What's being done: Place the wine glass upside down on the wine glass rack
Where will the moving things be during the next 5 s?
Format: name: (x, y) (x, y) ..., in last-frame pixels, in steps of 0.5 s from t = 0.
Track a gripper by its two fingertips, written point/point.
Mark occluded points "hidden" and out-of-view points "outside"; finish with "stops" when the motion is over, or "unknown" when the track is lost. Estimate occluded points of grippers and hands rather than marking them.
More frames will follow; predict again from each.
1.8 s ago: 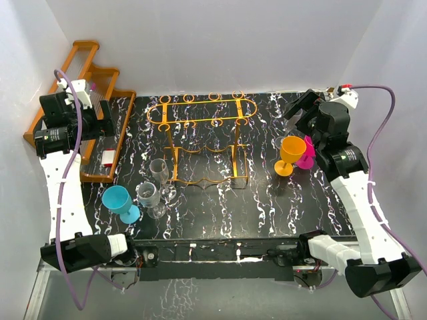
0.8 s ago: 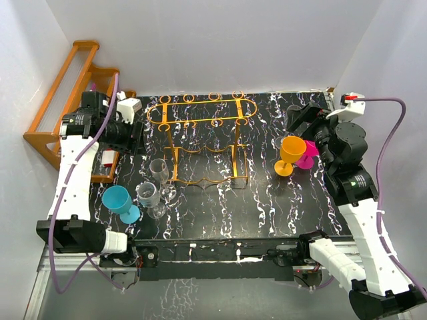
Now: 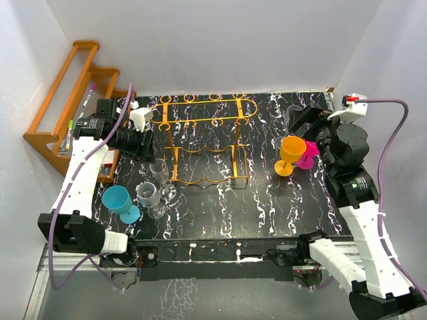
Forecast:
clear champagne flute: (162, 179) (162, 179) (162, 179) (162, 179) (162, 179) (163, 178) (164, 177) (163, 171) (161, 164) (159, 137) (150, 75)
robot's left gripper: (144, 158)/(155, 162) (146, 156)/(153, 159) (145, 159)/(153, 161) (140, 157)/(152, 160) (145, 161)/(155, 162) (146, 163)/(154, 164) (149, 162)/(152, 162) (147, 165)/(148, 166) (142, 152)/(143, 153) (135, 136)/(137, 137) (119, 74)/(121, 75)
robot's right gripper: (292, 110)/(317, 116) (292, 111)/(317, 117) (290, 114)/(316, 120) (290, 114)/(315, 120) (291, 116)/(315, 122) (291, 116)/(316, 122) (293, 116)/(317, 122) (293, 115)/(318, 121) (318, 100)/(346, 108) (323, 77)/(354, 83) (286, 59)/(305, 59)

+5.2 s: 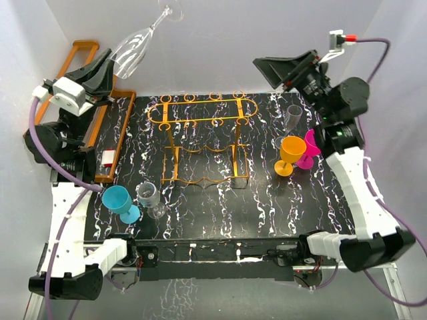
clear champagne flute: (143, 40) (139, 39) (159, 53) (171, 55) (174, 59) (207, 39) (249, 11) (269, 50) (274, 74) (259, 88) (250, 99)
robot's left gripper: (111, 49)/(113, 50) (107, 59)/(110, 61) (125, 72)/(127, 74) (137, 75)/(139, 77) (143, 80)/(145, 81) (133, 62)/(163, 84) (136, 49)/(165, 75) (118, 89)/(148, 99) (105, 106)/(135, 111) (103, 107)/(133, 110) (103, 109)/(132, 112)
robot's right gripper: (255, 59)/(264, 59) (209, 50)/(210, 41) (189, 43)/(185, 34) (187, 39)/(183, 32) (182, 40)/(180, 38) (180, 33)/(180, 32) outside (271, 46)/(273, 45) (277, 61)/(278, 59) (249, 83)/(250, 82) (245, 93)/(246, 92)

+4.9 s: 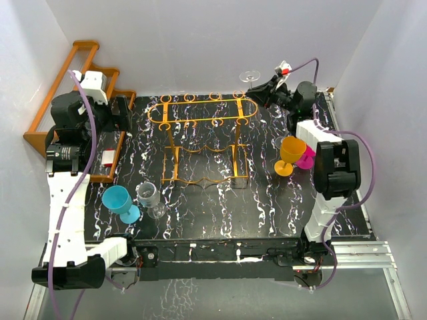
clear champagne flute: (251, 99) (248, 99) (242, 99) (237, 104) (238, 108) (238, 110) (238, 110) (240, 109) (242, 109) stops
robot's left gripper: (102, 109)/(131, 111) (103, 110)/(131, 112) (105, 111)/(132, 113) (105, 112)/(133, 113) (105, 113)/(133, 114) (106, 114)/(133, 115) (107, 117)/(134, 117) (107, 117)/(134, 118) (110, 119)/(136, 120) (113, 121)/(138, 121) (118, 123)/(142, 123)
robot's right gripper: (246, 92)/(247, 91) (243, 91)/(244, 90) (238, 91)/(238, 90) (234, 97)/(234, 96) (235, 104)/(235, 101) (236, 104)/(236, 102) (237, 103)/(237, 102) (240, 104)/(240, 102) (241, 103)/(241, 101) (241, 100)/(241, 99) (241, 99)/(241, 98)

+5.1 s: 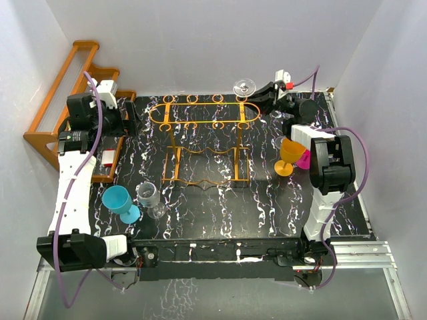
robot's left gripper: (119, 124)/(143, 124) (120, 124)/(143, 124) (120, 124)/(143, 124) (120, 124)/(143, 124) (120, 124)/(144, 124) (116, 122)/(141, 123) (112, 124)/(137, 124) (104, 128)/(130, 127) (95, 128)/(123, 125) stops
robot's right gripper: (241, 101)/(241, 99) (239, 103)/(239, 102) (238, 108)/(238, 106) (238, 119)/(240, 97) (248, 115)/(253, 91) (265, 100)/(281, 78) (299, 74)/(325, 75) (301, 87)/(307, 89) (281, 107)/(290, 108) (286, 111)/(294, 112) (284, 115)/(292, 116)

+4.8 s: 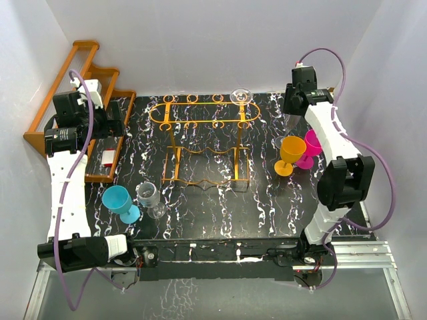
clear champagne flute: (289, 125) (290, 123) (307, 82) (291, 76) (288, 48) (263, 45) (264, 40) (250, 49) (247, 53) (239, 55) (240, 55)
robot's left gripper: (97, 128)/(124, 126) (101, 131)/(127, 129) (98, 109)/(125, 107) (128, 78)/(143, 73) (204, 78)/(208, 66) (238, 54)/(241, 44) (246, 46)/(247, 37) (240, 36)/(239, 25) (235, 34)/(234, 26) (233, 36)/(231, 28) (238, 41)/(236, 33)
robot's right gripper: (287, 111)/(295, 112) (286, 114)/(288, 114) (307, 78)/(309, 78) (298, 79)/(300, 79) (298, 71)/(300, 70) (263, 71)/(266, 69) (262, 71)/(265, 69) (237, 84)/(240, 83) (239, 82)/(242, 81) (231, 83)/(233, 82) (229, 83)/(232, 83)

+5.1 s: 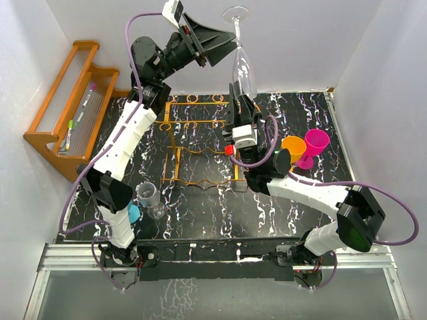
clear champagne flute: (242, 55) (239, 53) (233, 53) (229, 49) (212, 39) (168, 37) (138, 63) (146, 82) (152, 97) (160, 102) (169, 105)
robot's left gripper: (237, 44)/(236, 34) (236, 43)/(236, 37) (235, 37)/(235, 36) (233, 33)/(233, 32) (222, 19)/(223, 19) (171, 18)/(173, 19) (137, 51)/(139, 52) (147, 75)/(148, 76) (152, 90)/(153, 91) (162, 95)/(162, 96) (170, 99)/(170, 100)
robot's right gripper: (231, 83)/(234, 82) (229, 82)/(232, 81) (223, 83)/(225, 82) (213, 87)/(220, 84) (192, 106)/(220, 85) (205, 130)/(228, 101) (219, 135)/(243, 112) (240, 127)/(269, 110) (249, 119)/(280, 107) (253, 114)/(285, 105) (251, 114)/(282, 106)

